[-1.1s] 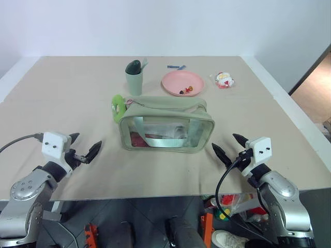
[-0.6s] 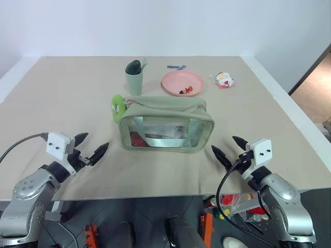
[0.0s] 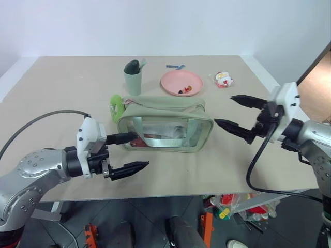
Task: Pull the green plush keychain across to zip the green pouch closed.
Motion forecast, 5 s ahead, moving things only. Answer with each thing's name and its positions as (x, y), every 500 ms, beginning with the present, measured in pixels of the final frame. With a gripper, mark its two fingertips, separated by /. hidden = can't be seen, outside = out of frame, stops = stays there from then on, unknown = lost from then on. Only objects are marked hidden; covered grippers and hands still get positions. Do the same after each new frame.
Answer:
green zip pouch: (166, 125) (166, 125) (163, 125) (157, 126) (157, 131) stops
green plush keychain: (118, 109) (118, 109) (119, 105) (111, 109) (106, 116) (105, 118) (104, 118) (105, 118) (128, 105) (156, 89) (155, 106)
left gripper: (138, 135)/(149, 163) (140, 135)/(152, 161) (142, 136)/(154, 161) (143, 135)/(156, 159) (128, 120)/(142, 142) (100, 104)/(115, 116) (89, 116)/(102, 116) (101, 118)/(104, 118) (126, 102)/(127, 104) (153, 81)/(154, 83) (147, 98)/(155, 108)
right gripper: (230, 98)/(214, 119) (209, 111)/(202, 122) (201, 117)/(197, 121) (194, 117)/(191, 122) (194, 121)/(191, 126) stops

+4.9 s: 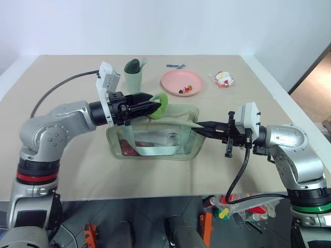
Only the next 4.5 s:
green zip pouch: (155, 132) (155, 132) (155, 132) (156, 131) (159, 132) (166, 132) (169, 125) (173, 118) stops
green plush keychain: (158, 106) (144, 104) (144, 104) (146, 101) (148, 102) (161, 102) (194, 92) (226, 82) (238, 87) hidden
left gripper: (154, 97)/(161, 104) (117, 103)/(130, 122) (107, 118)/(122, 130) (117, 120)/(121, 122) (120, 122)/(123, 124) (125, 121)/(129, 124) (130, 115)/(133, 118) (134, 109)/(137, 111) (135, 107)/(139, 109) (136, 108)/(140, 110)
right gripper: (194, 123)/(191, 128) (194, 123)/(190, 128) (193, 122)/(189, 127) (194, 118)/(191, 136) (179, 75)/(172, 94) (165, 92)/(156, 104) (196, 84)/(190, 93) (228, 77)/(224, 82) (231, 96)/(228, 99) (215, 123)/(212, 126)

